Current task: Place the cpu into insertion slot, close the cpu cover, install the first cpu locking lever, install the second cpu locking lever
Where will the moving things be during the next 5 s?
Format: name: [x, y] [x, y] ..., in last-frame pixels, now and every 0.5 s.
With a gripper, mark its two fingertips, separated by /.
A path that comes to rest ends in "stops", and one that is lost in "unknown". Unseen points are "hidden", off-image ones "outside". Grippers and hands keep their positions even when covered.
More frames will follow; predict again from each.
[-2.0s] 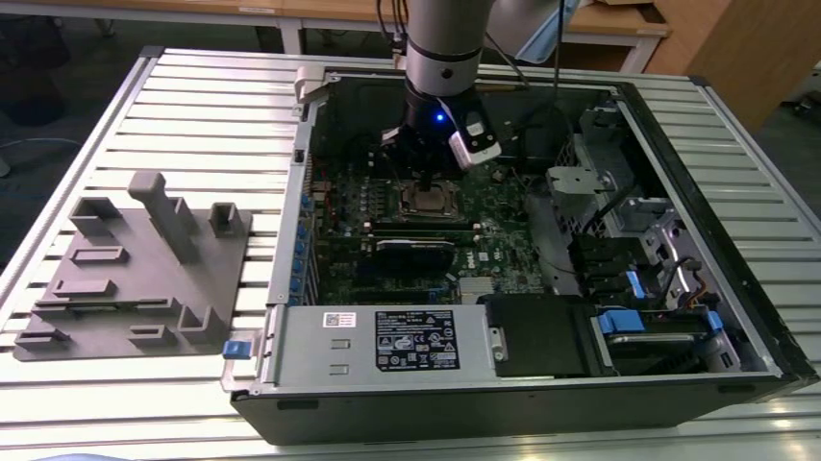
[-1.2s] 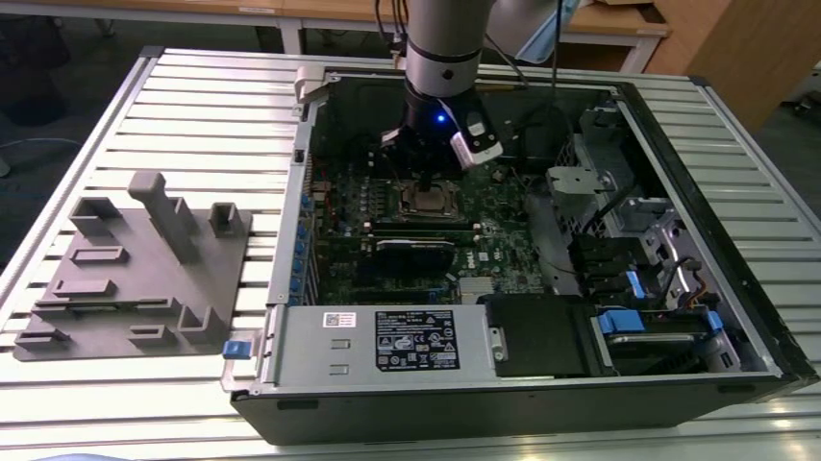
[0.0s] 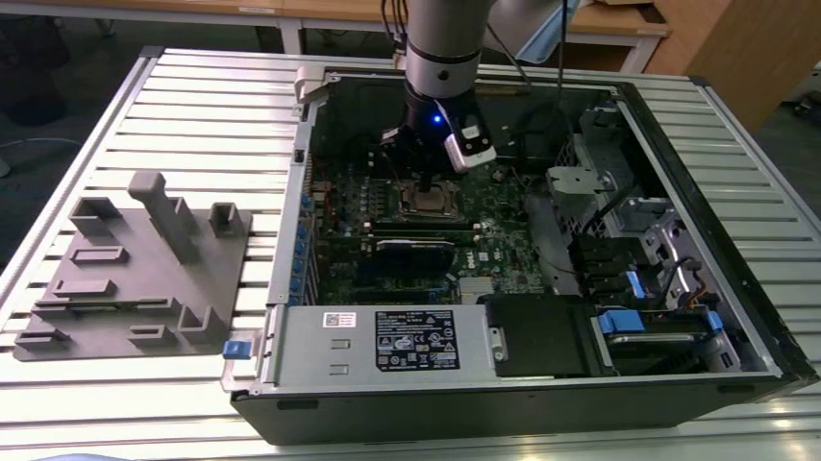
gripper: [425, 188]/[425, 187] [425, 188]/[425, 187] [423, 188]/[423, 188] [421, 188]/[420, 188] [421, 188]/[420, 188] [420, 188]/[420, 188] [418, 188]/[418, 188] [416, 189]/[416, 189] [416, 192]/[415, 192] [411, 194]/[410, 194] [409, 196]/[409, 196]

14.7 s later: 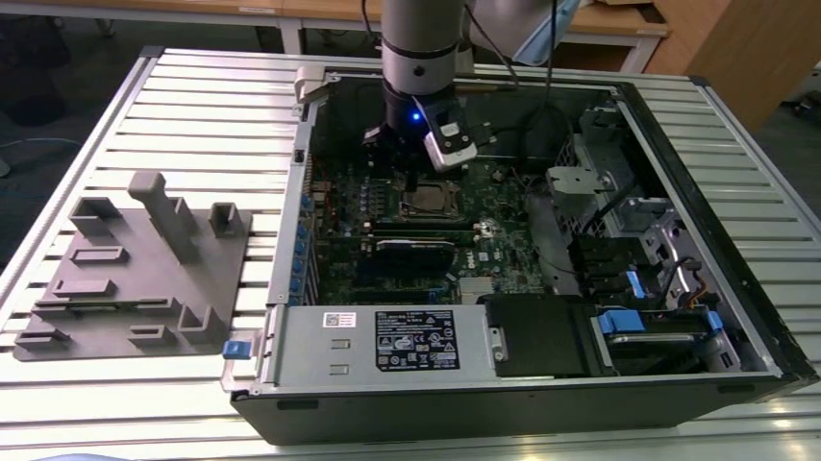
gripper: [412, 187]/[411, 187] [417, 187]/[417, 187] [421, 187]/[421, 187] [429, 188]/[428, 188] [431, 188]/[430, 188] [432, 189]/[431, 189] [434, 191]/[434, 191] [435, 190]/[434, 190] [435, 189]/[434, 189] [435, 189]/[434, 189] [428, 190]/[427, 190]

